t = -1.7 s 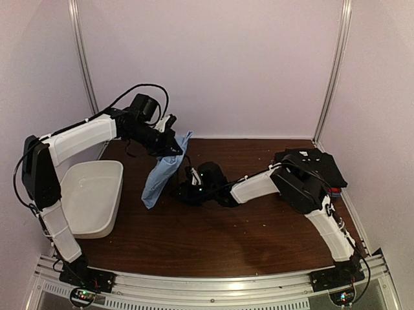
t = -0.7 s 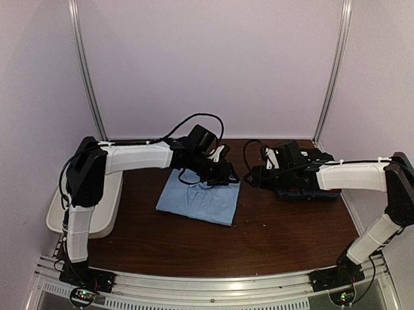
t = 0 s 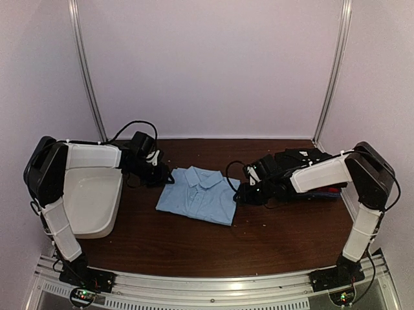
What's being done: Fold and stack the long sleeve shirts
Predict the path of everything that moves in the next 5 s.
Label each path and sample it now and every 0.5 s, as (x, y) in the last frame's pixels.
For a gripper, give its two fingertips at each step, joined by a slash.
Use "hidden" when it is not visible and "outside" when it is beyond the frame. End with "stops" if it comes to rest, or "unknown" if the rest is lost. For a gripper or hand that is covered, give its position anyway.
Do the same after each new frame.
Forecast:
light blue collared shirt: (200, 196) (206, 194) (212, 193) (215, 192) (215, 192) (186, 185) (170, 179) stops
robot's left gripper: (164, 185)/(174, 182) (161, 191)/(173, 189) (164, 196)/(176, 193) (177, 199)/(184, 196) (182, 198)/(183, 198) (157, 187)/(158, 187) (140, 180)/(140, 180) (135, 174)/(148, 173) (139, 160)/(154, 158) stops
robot's right gripper: (234, 199)/(242, 199) (235, 200)/(237, 200) (247, 188)/(247, 188) (246, 189)/(248, 189) (245, 178)/(253, 178) (250, 174)/(259, 174) (254, 176)/(264, 176) (261, 179)/(271, 178) (270, 190)/(280, 188) (276, 199)/(284, 198) (277, 198)/(283, 198)

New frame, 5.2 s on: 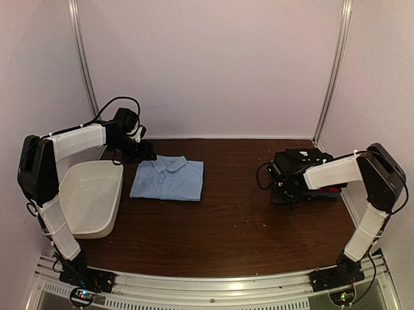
stack of dark folded shirts: (309, 174) (309, 174) (299, 177) (279, 182) (265, 185) (257, 186) stops
robot's left gripper: (142, 161)/(156, 159) (142, 162)/(156, 159) (142, 163)/(157, 160) (143, 168)/(157, 165) (143, 168)/(157, 166) (144, 169)/(158, 166) (142, 169)/(156, 166) (136, 173)/(151, 171) (133, 178)/(148, 177) (136, 182)/(150, 181) (148, 179)/(148, 179)
robot's right gripper: (280, 196)/(285, 196) (283, 194)/(284, 194) (272, 195)/(272, 195) (240, 202)/(241, 202) (227, 205)/(227, 205) (222, 211)/(222, 211) (200, 202)/(211, 201) (189, 179)/(200, 179) (194, 181)/(206, 180) (193, 184)/(205, 183) (197, 182)/(197, 182)

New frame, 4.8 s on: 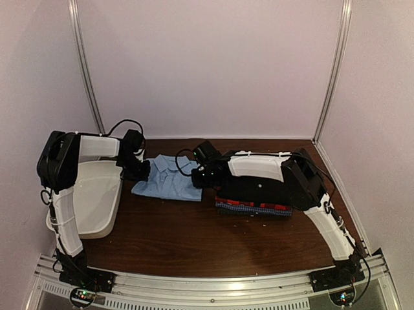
light blue collared shirt: (169, 179) (169, 172) (180, 153) (223, 151) (255, 168) (258, 174) (258, 178) stops
robot's left gripper: (146, 180)/(148, 180) (149, 166)/(149, 166) (159, 145)/(160, 144) (201, 146)/(201, 146) (232, 166)/(232, 166) (233, 172)/(233, 172) (224, 183)/(230, 181) (218, 181)/(226, 179) (204, 161)/(223, 158) (195, 157)/(216, 154) (188, 156)/(208, 152)
robot's right gripper: (195, 183)/(199, 183) (194, 177)/(194, 177) (200, 147)/(201, 147) (255, 150)/(256, 150) (285, 165)/(285, 165) (290, 173)/(290, 173) (291, 182)/(298, 182) (289, 179)/(299, 179) (262, 196)/(276, 194) (252, 219)/(274, 217) (242, 225)/(267, 223)

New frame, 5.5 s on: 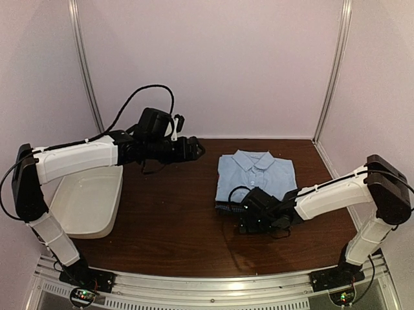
light blue collared shirt: (257, 178) (256, 168) (253, 151) (249, 138) (248, 134) stops
stack of dark folded shirts: (256, 187) (255, 178) (252, 160) (248, 148) (248, 144) stops
robot's left gripper: (184, 155)/(204, 151) (180, 157)/(200, 152) (174, 154)/(194, 149) (172, 155)/(192, 151) (173, 157)/(192, 153) (172, 157)/(191, 152) (172, 157)/(191, 153) (169, 157)/(188, 154) (158, 154)/(178, 153) (155, 151)/(176, 150) (155, 152)/(176, 151)
robot's right gripper: (241, 223)/(266, 220) (244, 207)/(268, 205) (242, 183)/(264, 183) (238, 168)/(259, 167) (238, 163)/(258, 163) (239, 158)/(260, 159) (247, 154)/(269, 156) (267, 149)/(289, 153) (286, 137)/(307, 143) (293, 135)/(314, 141) (292, 135)/(313, 141)

